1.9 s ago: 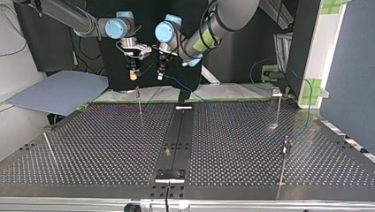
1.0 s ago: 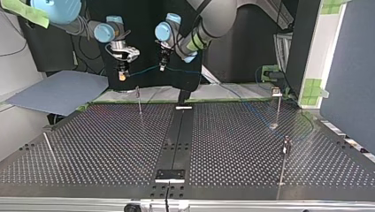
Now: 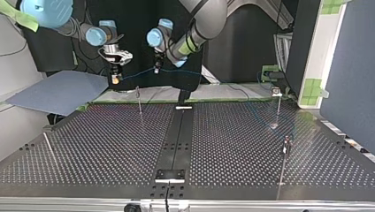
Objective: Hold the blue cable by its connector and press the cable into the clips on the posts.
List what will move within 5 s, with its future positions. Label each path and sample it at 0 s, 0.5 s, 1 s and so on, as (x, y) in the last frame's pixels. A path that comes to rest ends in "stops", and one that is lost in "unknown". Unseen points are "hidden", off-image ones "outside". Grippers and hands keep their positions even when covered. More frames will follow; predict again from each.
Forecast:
blue cable: (243, 94) (243, 94) (243, 94) (244, 94) (244, 94) (244, 94) (244, 94) (243, 96) (243, 97) (242, 100) (241, 103)
robot's left gripper: (157, 72) (154, 79) (154, 79) (152, 81) (150, 84) (147, 89) (149, 89) (150, 92) (150, 94) (150, 98) (153, 99)
robot's right gripper: (119, 80) (119, 79) (118, 80) (114, 85) (108, 89) (109, 92) (109, 94) (109, 95) (109, 96) (110, 97) (111, 99)

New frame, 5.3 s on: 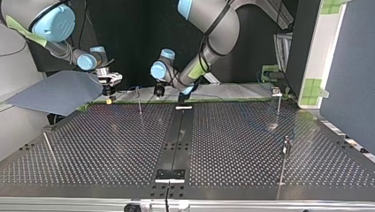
blue cable: (240, 105) (238, 107) (236, 109) (235, 111) (237, 110) (240, 106) (241, 100) (243, 95) (242, 98) (242, 100) (242, 101)
robot's left gripper: (158, 99) (158, 104) (157, 107) (159, 107) (157, 106) (157, 101) (150, 97) (150, 83) (146, 72) (142, 79) (144, 82)

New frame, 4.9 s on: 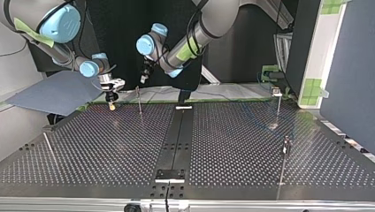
blue cable: (241, 102) (242, 99) (242, 98) (242, 99) (241, 99) (241, 99) (242, 98) (242, 97) (243, 94) stops
robot's left gripper: (145, 80) (143, 85) (144, 83) (143, 82) (143, 82) (145, 81) (144, 81) (145, 81) (146, 80) (149, 76) (151, 64)
robot's right gripper: (116, 106) (117, 106) (117, 106) (118, 106) (118, 106) (118, 106) (118, 106) (119, 105) (124, 95) (117, 94) (116, 91)

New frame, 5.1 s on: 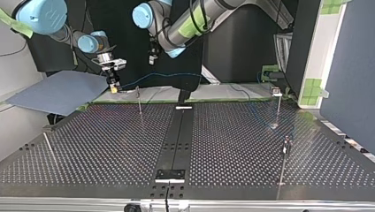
robot's left gripper: (153, 61) (151, 54) (148, 65) (155, 77) (157, 80) (164, 73) (166, 66) (168, 65) (170, 65) (169, 68) (165, 64)
robot's right gripper: (117, 90) (123, 80) (125, 76) (125, 76) (126, 76) (127, 76) (128, 77) stops

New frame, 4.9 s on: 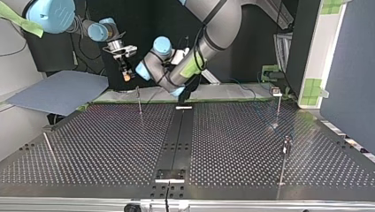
robot's left gripper: (166, 65) (174, 60) (173, 62) (168, 62) (171, 62) (168, 65) (164, 66) (159, 68) (158, 74) (154, 80) (150, 86)
robot's right gripper: (130, 77) (131, 77) (131, 77) (132, 77) (133, 77) (130, 78) (124, 83) (120, 87) (114, 91) (107, 92) (103, 92)

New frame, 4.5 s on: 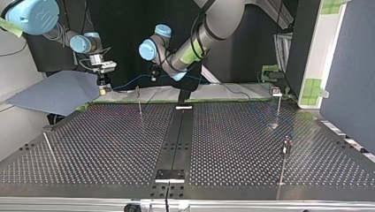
blue cable: (244, 94) (244, 95) (243, 97) (243, 98) (242, 98) (241, 99) (242, 99) (241, 99) (240, 102) (238, 105) (237, 107)
robot's left gripper: (154, 80) (150, 86) (151, 92) (152, 96) (152, 94) (151, 92) (150, 93) (151, 93) (149, 98) (150, 103) (154, 102)
robot's right gripper: (107, 92) (103, 92) (105, 93) (106, 95) (107, 96) (103, 95) (102, 94) (101, 97) (100, 99) (101, 101) (103, 103)

